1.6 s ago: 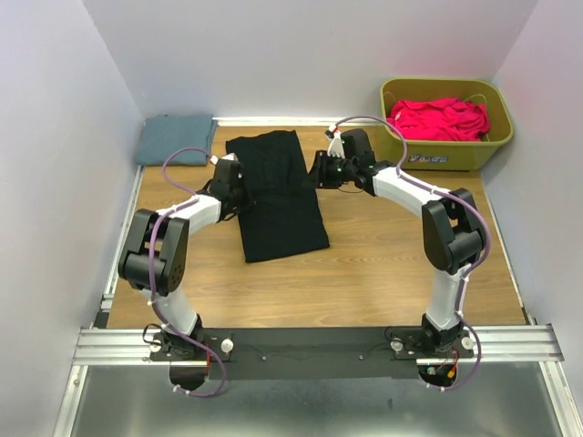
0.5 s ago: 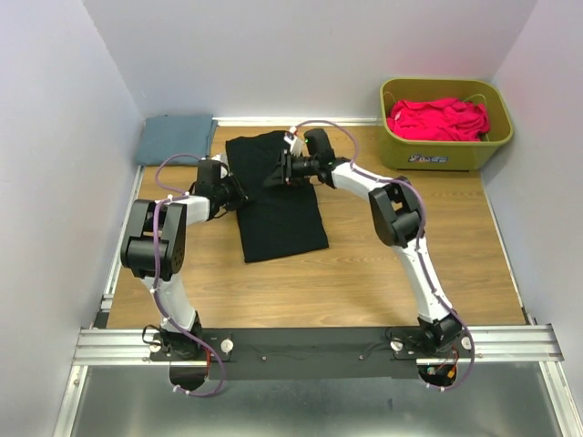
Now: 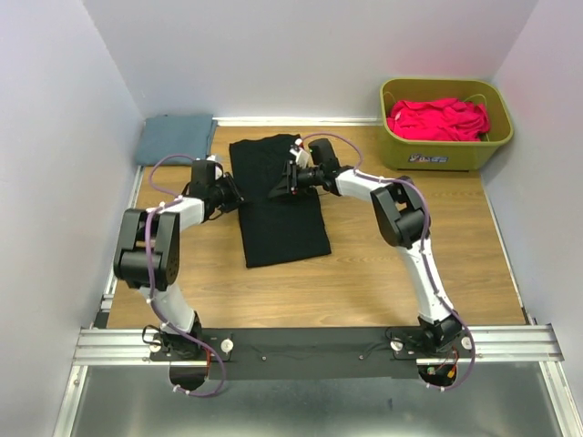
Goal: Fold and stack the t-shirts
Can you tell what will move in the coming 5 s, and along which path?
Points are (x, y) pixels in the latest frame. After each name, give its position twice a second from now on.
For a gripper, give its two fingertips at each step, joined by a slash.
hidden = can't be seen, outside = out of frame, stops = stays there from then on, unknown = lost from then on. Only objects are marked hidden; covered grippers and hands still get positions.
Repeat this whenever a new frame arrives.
black t-shirt: (279, 200) (280, 202) (281, 203) (281, 203) (281, 203) (281, 204) (283, 205) (297, 222) (302, 227) stops
robot's left gripper: (246, 201)/(250, 199) (220, 198)/(229, 194) (189, 202)/(211, 195) (179, 203)/(206, 194) (189, 203)/(214, 196) (232, 191)/(253, 187) (246, 205)/(265, 199) (260, 220)/(279, 215) (244, 227)/(267, 222) (247, 279)/(271, 277) (251, 285)/(275, 282)
robot's right gripper: (269, 197)/(273, 199) (298, 238)/(303, 239) (310, 247)/(313, 249) (251, 253)/(255, 252) (258, 258)/(263, 258) (308, 194)/(313, 196) (307, 202)/(312, 204) (323, 225)/(329, 227) (334, 236)/(348, 238) (345, 283)/(361, 284) (344, 288)/(356, 289)

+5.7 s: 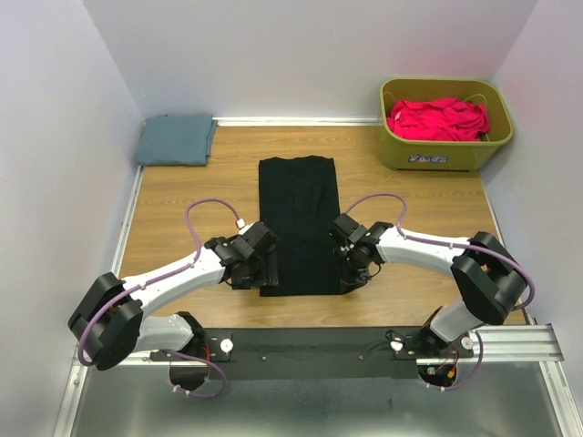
black t-shirt: (302, 227) (302, 227) (302, 227) (302, 227) (306, 248) (301, 233) (301, 222) (296, 208) (291, 196) (293, 219) (296, 250)
robot's left gripper: (252, 286)/(276, 284) (254, 289)/(276, 287) (257, 292)/(272, 291) (266, 294)/(275, 294) (279, 317)/(279, 317) (282, 274)/(282, 274) (274, 242)/(274, 242) (264, 216)/(264, 216) (257, 188)/(257, 188) (254, 222)/(254, 222) (263, 305)/(263, 305)
robot's right gripper: (341, 290)/(347, 290) (343, 290)/(343, 290) (344, 289)/(344, 289) (345, 288)/(345, 288) (359, 305)/(359, 305) (357, 254)/(357, 254) (346, 214)/(346, 214) (332, 183)/(332, 183) (325, 167)/(325, 167) (335, 213)/(335, 213) (350, 294)/(350, 294)

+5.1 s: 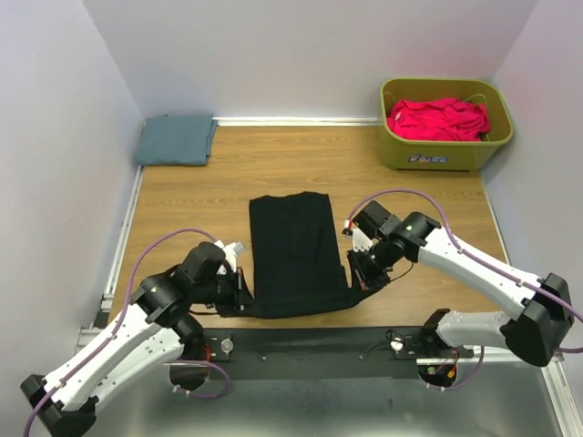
black t-shirt: (297, 257) (297, 242) (293, 230) (293, 225) (294, 220) (294, 219) (294, 219) (295, 219) (296, 213) (294, 206) (294, 206)
robot's left gripper: (262, 313)/(262, 313) (267, 259)/(267, 259) (254, 217)/(254, 217) (259, 194)/(259, 194) (264, 194)/(264, 194) (265, 199)/(265, 198) (259, 175)/(271, 174) (279, 200)/(281, 200) (275, 188)/(278, 187) (264, 181)/(271, 179) (264, 182)/(268, 181)
robot's right gripper: (352, 301)/(352, 301) (335, 241)/(335, 241) (331, 212)/(331, 212) (332, 203)/(332, 203) (334, 208)/(334, 208) (334, 210)/(335, 210) (324, 184)/(333, 183) (312, 210)/(317, 209) (318, 189)/(324, 190) (311, 175)/(316, 176) (295, 174)/(299, 175)

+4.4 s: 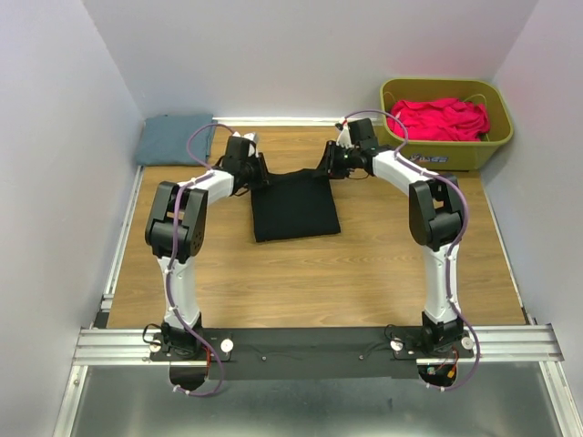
robot's left gripper: (266, 183)/(273, 182) (264, 177)/(270, 176) (260, 183)/(262, 183) (252, 184)/(256, 182) (253, 184)/(255, 183) (248, 182)/(250, 181) (281, 192)/(286, 191) (273, 240)/(276, 239) (245, 217)/(263, 211) (208, 203)/(235, 195) (199, 207)/(228, 201)
robot's right gripper: (313, 176)/(319, 178) (297, 170)/(301, 172) (296, 169)/(301, 171) (298, 162)/(303, 164) (301, 155)/(306, 157) (305, 164)/(310, 167) (313, 181)/(318, 182) (333, 215)/(337, 217) (313, 198)/(319, 201) (284, 224)/(289, 229) (297, 185)/(303, 191)

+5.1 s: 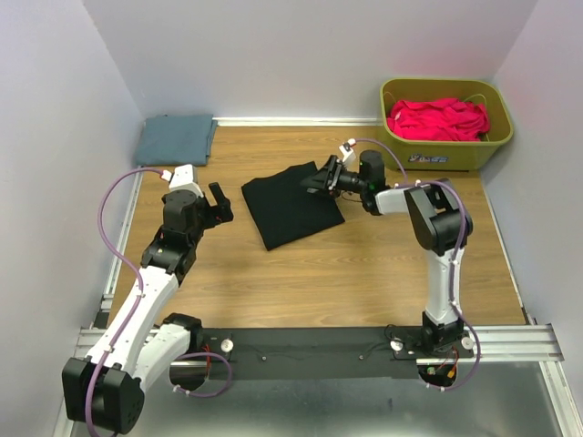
robot's left gripper: (198, 206)/(227, 200) (199, 206)/(227, 200) (189, 212)/(217, 203) (183, 217)/(210, 207) (185, 218)/(212, 208) (186, 218)/(213, 208) (187, 218)/(214, 208) (191, 219)/(218, 209) (209, 217)/(232, 206) (240, 219)/(256, 205) (261, 218)/(274, 206)
robot's right gripper: (300, 185)/(306, 191) (300, 189)/(309, 193) (265, 233)/(280, 221) (262, 253)/(269, 243) (269, 248)/(276, 238) (268, 248)/(277, 234) (272, 253)/(279, 240) (274, 244)/(274, 244) (273, 237)/(273, 237) (271, 230)/(271, 230) (270, 229)/(270, 229)

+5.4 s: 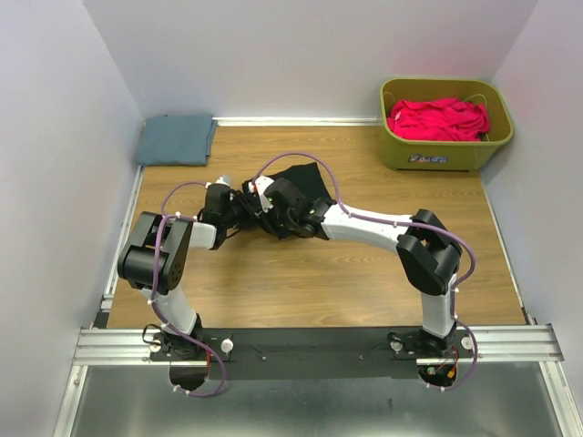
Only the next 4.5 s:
black t-shirt: (293, 199) (284, 183) (268, 164) (233, 147) (209, 136) (189, 129) (186, 132) (175, 128) (170, 132) (171, 136)
robot's left gripper: (264, 213)/(267, 211) (262, 193)/(262, 193) (243, 159)/(243, 159) (209, 137)/(209, 137) (185, 119)/(185, 119) (166, 115)/(166, 115) (155, 127)/(155, 127) (143, 125)/(143, 125) (136, 129)/(136, 129) (123, 135)/(143, 128)
robot's right gripper: (270, 230)/(270, 230) (268, 235)/(282, 223) (307, 244)/(331, 231) (331, 254)/(358, 244) (344, 252)/(372, 242) stops

